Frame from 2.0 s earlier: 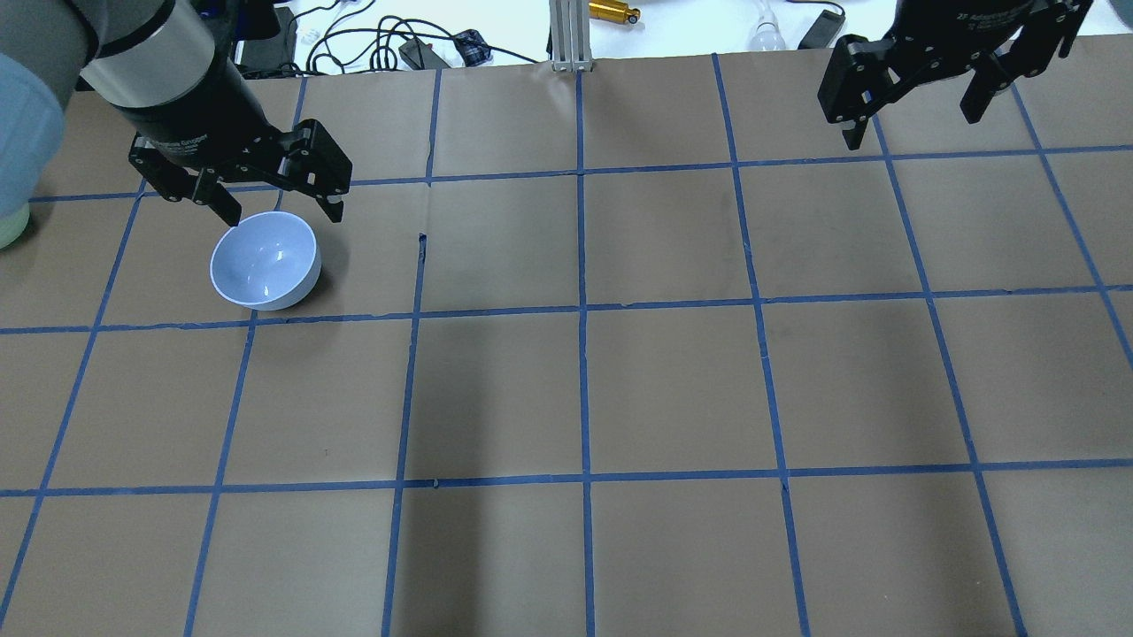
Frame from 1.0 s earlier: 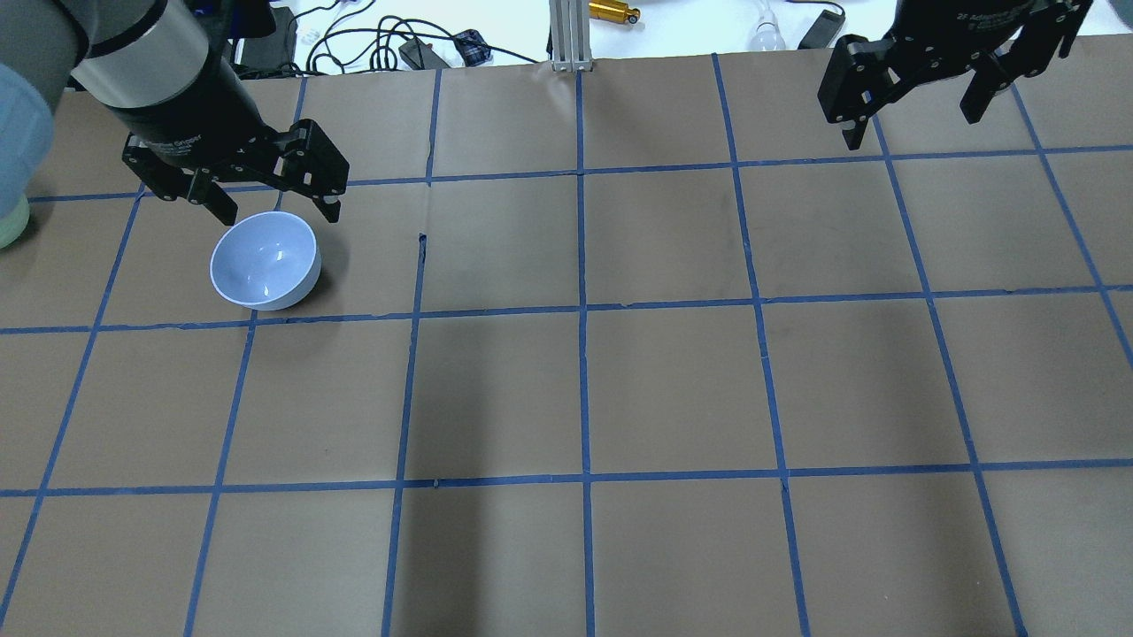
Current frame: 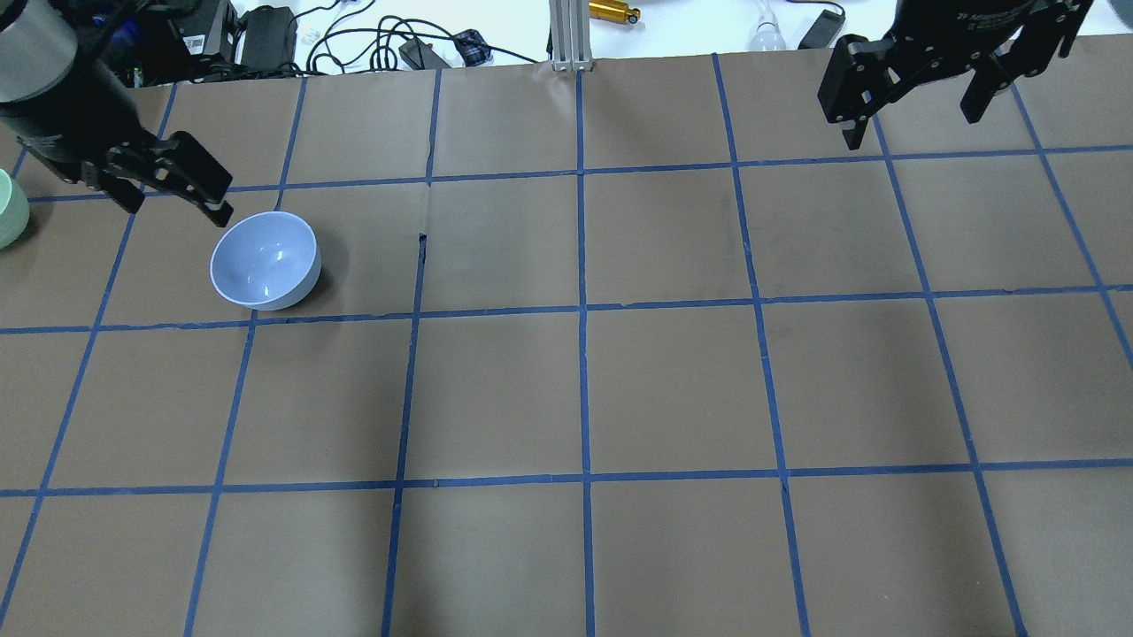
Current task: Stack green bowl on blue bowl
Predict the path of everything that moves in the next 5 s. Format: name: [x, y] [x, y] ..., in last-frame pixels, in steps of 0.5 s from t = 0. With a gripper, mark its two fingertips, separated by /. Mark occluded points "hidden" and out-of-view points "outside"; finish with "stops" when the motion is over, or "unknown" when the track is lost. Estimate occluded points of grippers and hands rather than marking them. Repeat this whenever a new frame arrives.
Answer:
robot's left gripper: [143, 208]/[225, 220] [58, 221]/[120, 242] outside/[41, 255] outside outside outside outside outside outside stops

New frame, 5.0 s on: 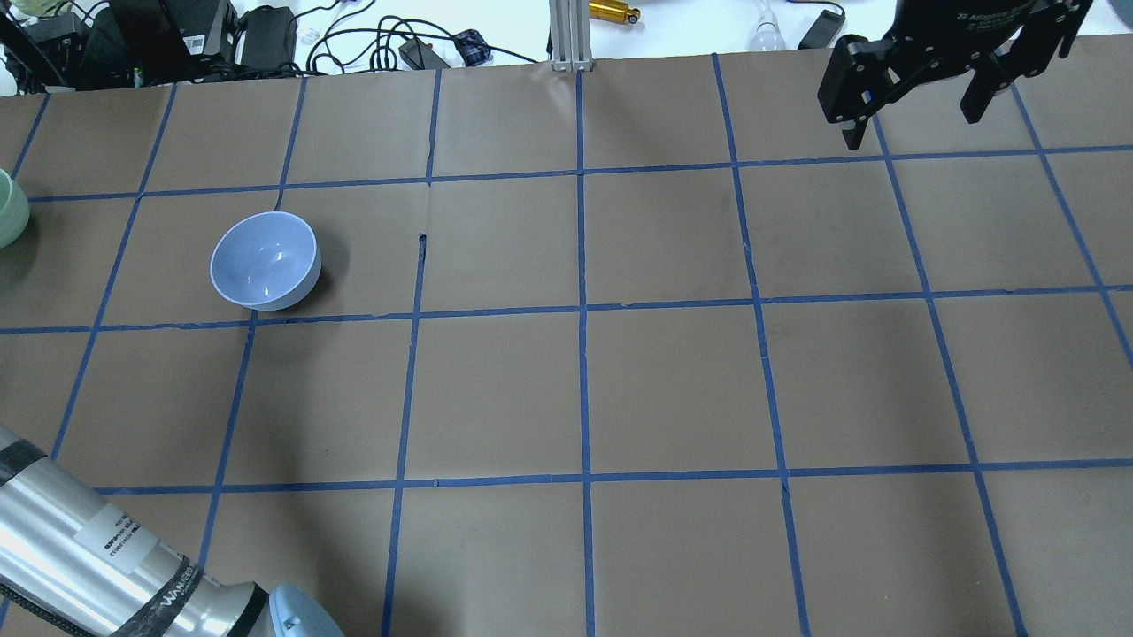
green bowl: [4, 209] [3, 209] [0, 211] [0, 211] [9, 197] [19, 181] [53, 173] [147, 186] [212, 207] [244, 231] [261, 249]
robot's left gripper: outside outside outside outside outside outside [26, 219]/[25, 222] [134, 223]/[133, 225] [199, 270]/[198, 273] [231, 281]/[230, 284] [236, 283]/[235, 290]

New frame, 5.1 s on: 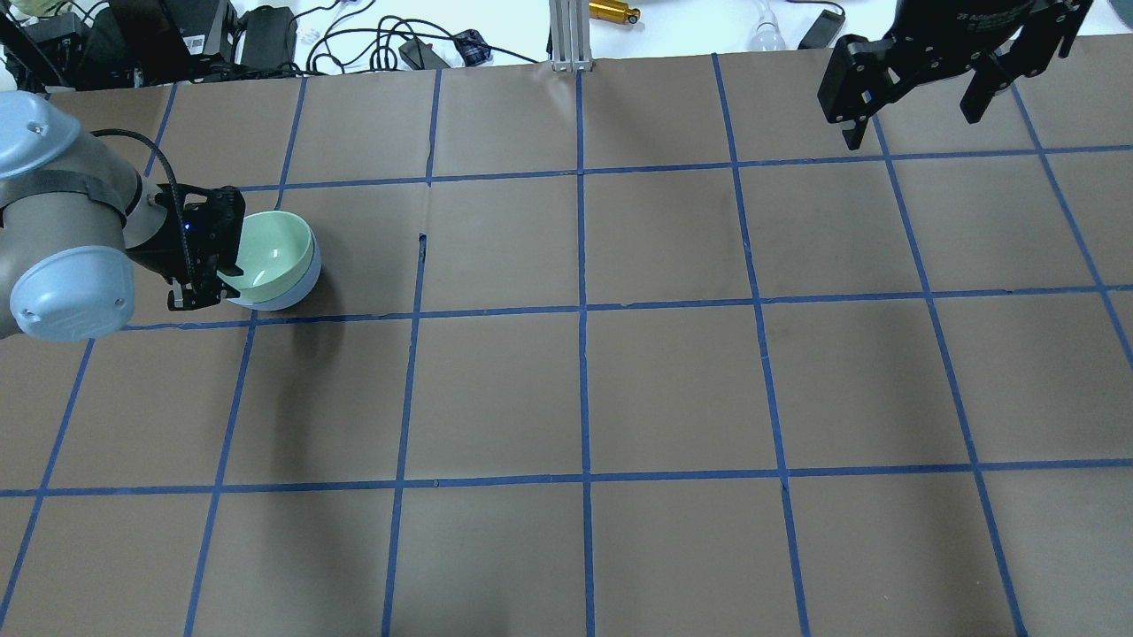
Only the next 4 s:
robot's left gripper: [236, 279]/[234, 293] [228, 244]/[224, 300] [229, 197]/[246, 257] [256, 182]/[297, 234] [277, 215]/[348, 239] [268, 245]/[355, 243] [255, 251]/[347, 247] stops

